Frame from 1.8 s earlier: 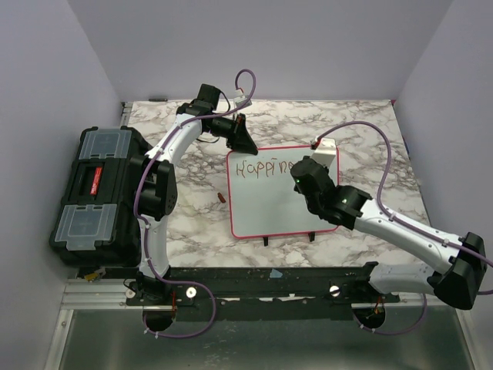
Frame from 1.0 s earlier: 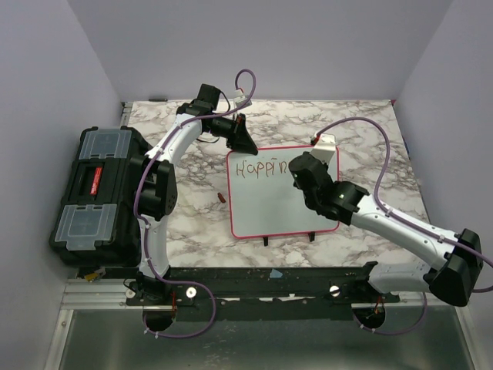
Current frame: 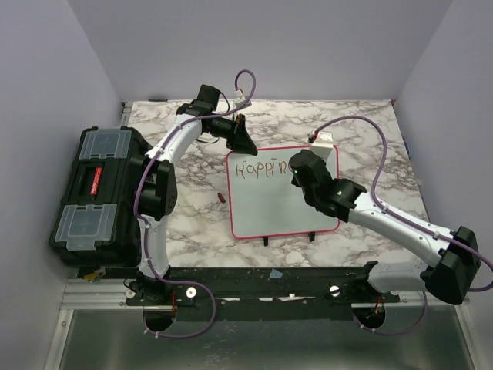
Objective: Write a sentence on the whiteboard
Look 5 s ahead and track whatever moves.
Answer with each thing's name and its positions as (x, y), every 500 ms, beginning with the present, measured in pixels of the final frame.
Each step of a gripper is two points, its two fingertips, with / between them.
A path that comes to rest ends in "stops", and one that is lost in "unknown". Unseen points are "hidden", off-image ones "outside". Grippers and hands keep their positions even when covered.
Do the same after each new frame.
robot's right gripper: (298, 166)/(300, 167) (302, 171)/(304, 171) (304, 175)/(306, 175) (305, 171)/(307, 171) (314, 170)/(316, 170) (316, 167)/(318, 168) (311, 166)/(313, 166) (309, 168)/(311, 169) (314, 174)/(316, 175) (311, 177)/(313, 178) (310, 174)/(312, 174)

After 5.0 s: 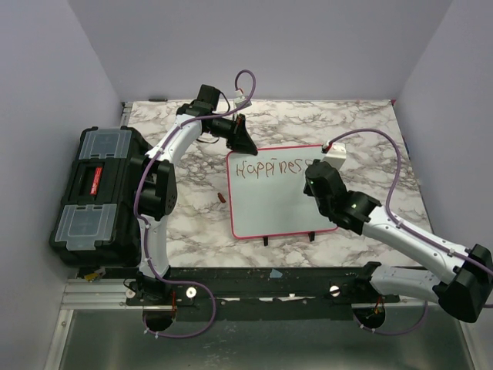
white marker pen: hidden hidden (289, 181) (275, 194) (263, 206) (262, 206) (261, 207) (264, 212) (266, 217) hidden hidden
robot's right gripper: (310, 174)/(312, 175) (299, 176)/(301, 176) (285, 178)/(287, 178) (264, 200)/(266, 199) (259, 206)/(261, 205) (251, 206)/(253, 205) (256, 203)/(258, 202) (260, 211)/(261, 210) (262, 212)/(264, 211) (261, 202)/(263, 201) (253, 201)/(255, 200)

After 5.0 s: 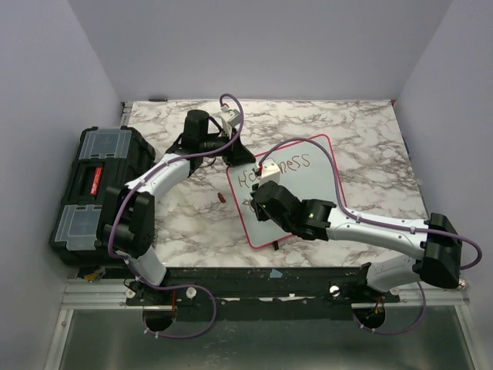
robot's right gripper: (253, 201)/(255, 200) (255, 199)/(257, 199) (256, 196)/(258, 196) (263, 199)/(264, 198) (263, 202)/(264, 202) (263, 203)/(265, 203) (266, 211)/(268, 210) (265, 209)/(267, 208) (265, 201)/(267, 201) (268, 200)/(270, 200) (271, 208)/(273, 207)

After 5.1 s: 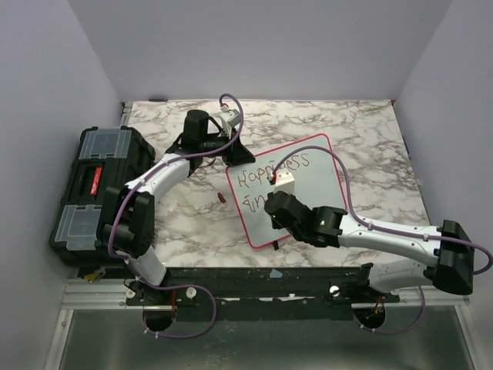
white marker pen: hidden (283, 210) (292, 203) (298, 200) (300, 199) (297, 199) (294, 199) (287, 198) (283, 199) (285, 202) (284, 207)
robot's right gripper: (271, 209)/(273, 208) (278, 208)/(280, 207) (289, 200)/(291, 200) (296, 197)/(298, 197) (297, 198)/(299, 198) (293, 199)/(295, 199) (290, 198)/(292, 197) (284, 196)/(286, 195) (279, 197)/(281, 197) (284, 202)/(286, 201) (283, 209)/(285, 208)

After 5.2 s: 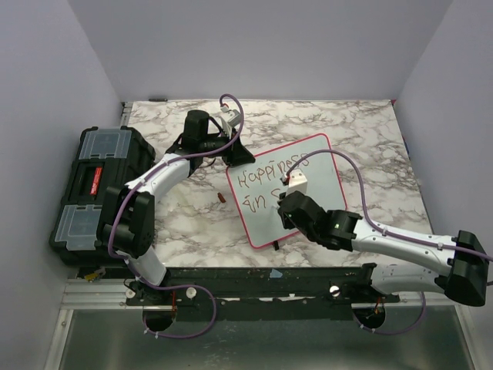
white marker pen: (283, 210) (285, 200) (287, 198) hidden hidden hidden hidden hidden hidden hidden hidden
robot's right gripper: (280, 209)/(282, 208) (286, 196)/(288, 196) (288, 197)/(290, 196) (288, 199)/(290, 199) (290, 207)/(292, 206) (289, 200)/(291, 200) (287, 192)/(289, 192) (288, 188)/(290, 188) (290, 185)/(292, 185) (293, 195)/(295, 194) (293, 200)/(295, 200)

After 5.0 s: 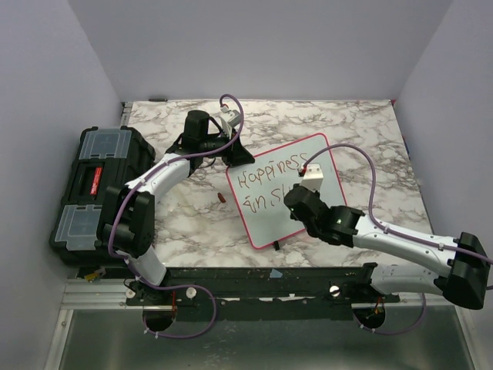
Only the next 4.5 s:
robot's right gripper: (293, 200)/(295, 200) (291, 194)/(293, 194) (295, 191)/(297, 191) (296, 197)/(298, 197) (299, 190)/(301, 190) (301, 197)/(303, 197) (309, 189)/(311, 189) (314, 188)/(316, 188) (321, 183)/(323, 183) (313, 187)/(315, 187)

